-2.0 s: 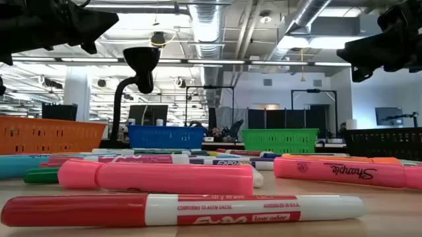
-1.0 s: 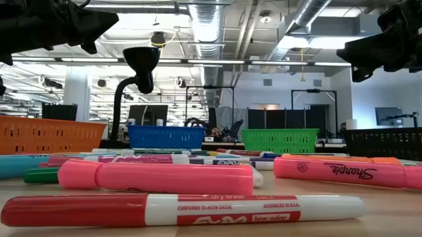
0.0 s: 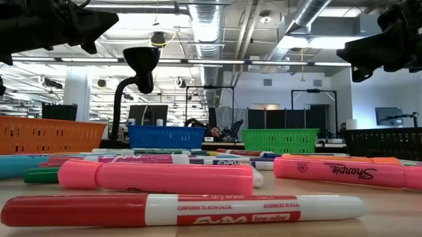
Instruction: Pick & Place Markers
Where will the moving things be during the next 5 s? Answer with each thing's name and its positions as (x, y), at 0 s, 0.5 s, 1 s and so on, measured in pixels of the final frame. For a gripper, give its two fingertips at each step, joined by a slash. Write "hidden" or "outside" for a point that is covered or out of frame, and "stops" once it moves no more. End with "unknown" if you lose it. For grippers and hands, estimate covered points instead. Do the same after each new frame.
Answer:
robot's left gripper: (118, 17)/(118, 17) (118, 17)/(118, 17) (118, 17)/(118, 17) (115, 8)/(115, 8) (126, 27)/(124, 23) (164, 19)/(164, 14) (142, 37)/(138, 28) (94, 104)/(88, 95) (83, 115)/(77, 105) (110, 121)/(107, 109) (124, 94)/(120, 78)
robot's right gripper: (344, 48)/(338, 53) (344, 48)/(338, 53) (344, 48)/(338, 53) (344, 49)/(338, 53) (344, 49)/(338, 53) (344, 49)/(338, 53) (344, 42)/(338, 49) (343, 22)/(337, 28) outside/(327, 13) outside/(280, 9) (264, 17)/(263, 25)

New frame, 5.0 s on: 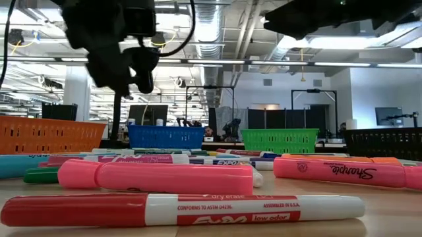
light blue highlighter: (41, 165) (57, 151) (73, 137) (86, 126) hidden hidden hidden hidden hidden hidden hidden
pink Sharpie highlighter: (156, 178) (152, 180) (149, 182) (146, 183) (147, 182) (149, 182) (148, 182) (156, 178) (154, 179) (153, 179) (157, 177)
thin green-capped marker: (143, 177) (140, 178) (136, 179) (134, 179) (137, 177) (140, 176) (143, 175) (145, 176) (142, 178) stops
robot's left gripper: (124, 94)/(120, 78) (32, 147)/(9, 136) (35, 180)/(19, 181) (96, 115)/(94, 113) (68, 87)/(69, 86) (40, 131)/(42, 132) (43, 130)/(46, 129) (116, 80)/(118, 74) (128, 102)/(131, 100) (133, 114)/(136, 113) (136, 108)/(139, 106)
robot's right gripper: (264, 17)/(263, 25) (260, 30)/(260, 36) (256, 37)/(257, 43) (252, 53)/(252, 58) (251, 55)/(250, 61) (250, 47)/(249, 53) (253, 39)/(248, 47) (218, 60)/(213, 68) (194, 122)/(193, 123) (188, 155)/(188, 153) (189, 157)/(188, 156)

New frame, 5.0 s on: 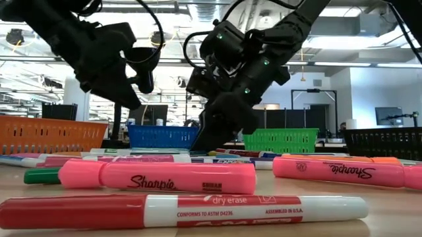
teal Expo marker: (166, 151) (177, 92) (174, 125) hidden hidden hidden hidden hidden hidden hidden hidden
lime green Expo marker: (134, 153) (134, 153) (134, 153) (134, 153) (134, 153) (134, 153) (134, 153) (136, 153) (146, 146) (166, 100) hidden
pink Sharpie highlighter: (157, 177) (148, 181) (156, 178) (156, 178) (156, 178) (154, 179) stops
robot's left gripper: (136, 108)/(139, 106) (136, 107)/(140, 105) (138, 106)/(141, 104) (140, 104)/(143, 102) (144, 101)/(147, 98) (137, 106)/(137, 102) (122, 138)/(120, 137) (120, 154)/(118, 155) (124, 151)/(124, 152) (153, 84)/(154, 83) (153, 130)/(155, 130)
robot's right gripper: (189, 157)/(188, 156) (198, 93)/(198, 92) (197, 120)/(197, 118) (182, 108)/(182, 107) (178, 126)/(178, 124) (180, 103)/(180, 101) (232, 28)/(225, 36) (229, 77)/(225, 80) (229, 77)/(226, 80) (225, 88)/(222, 91) (214, 95)/(212, 97)

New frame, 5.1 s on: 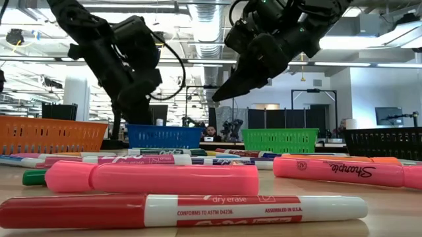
dark green Expo marker: (168, 153) (168, 153) (168, 153) (168, 153) (171, 153) (171, 114) (171, 117) hidden hidden hidden hidden
robot's left gripper: (151, 135)/(153, 135) (151, 134)/(154, 134) (163, 66)/(164, 62) (166, 78)/(166, 75) (169, 78)/(169, 76) (169, 78)/(170, 76) (170, 67)/(171, 64) (169, 62)/(170, 59) (170, 65)/(170, 61) (175, 99)/(176, 97) (174, 132)/(175, 133)
robot's right gripper: (215, 96)/(213, 98) (214, 96)/(212, 99) (208, 94)/(205, 99) (186, 142)/(186, 143) (196, 160)/(195, 159) (193, 116)/(192, 116) (189, 113)/(188, 111) (182, 127)/(181, 124) (204, 87)/(201, 84) (245, 103)/(242, 104) (248, 64)/(247, 67)

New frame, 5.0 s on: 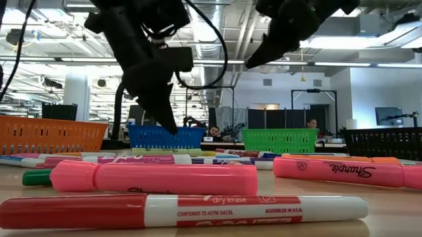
yellow highlighter: (167, 152) (167, 152) (166, 152) (158, 112) (86, 94) hidden hidden hidden hidden hidden hidden
robot's left gripper: (174, 132)/(175, 133) (161, 144)/(162, 146) (147, 157)/(147, 160) (157, 118)/(157, 117) (44, 90)/(45, 88) (5, 121)/(9, 122) (31, 138)/(34, 138) (72, 104)/(77, 101) (124, 71)/(127, 68) (125, 75)/(128, 73) (125, 75)/(129, 72)
robot's right gripper: (248, 64)/(247, 67) (250, 72)/(248, 74) (250, 71)/(248, 73) (250, 71)/(248, 73) (250, 72)/(248, 74) (248, 70)/(247, 72) (246, 67)/(245, 70) (242, 99)/(242, 101) (235, 147)/(237, 146) (229, 148)/(231, 148) (232, 160)/(232, 158)

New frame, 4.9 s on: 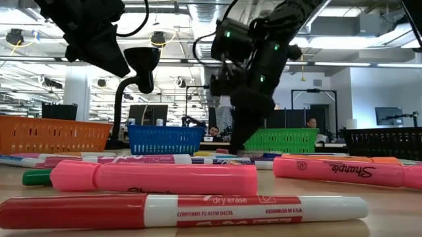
dark red Expo marker: (245, 153) (254, 153) (208, 103) (169, 96) hidden hidden hidden hidden hidden hidden hidden
magenta Expo marker: (117, 161) (117, 161) (117, 161) (117, 161) (117, 161) (117, 161) (117, 161) (117, 161) (119, 162) (144, 161) (160, 99)
robot's left gripper: (125, 75)/(129, 72) (125, 75)/(129, 72) (126, 75)/(129, 72) (126, 63)/(127, 61) (126, 64)/(127, 63) (127, 65)/(128, 63) (152, 74)/(153, 71) (135, 101)/(129, 86) (93, 178)/(83, 175) (120, 171)/(118, 171) (147, 91)/(148, 90)
robot's right gripper: (231, 155)/(231, 153) (230, 158)/(230, 157) (184, 95)/(184, 95) (153, 86)/(153, 86) (152, 112)/(153, 111) (191, 50)/(190, 49) (249, 62)/(245, 67) (260, 80)/(254, 87) (240, 67)/(236, 75) (235, 68)/(232, 74) (231, 66)/(228, 71)

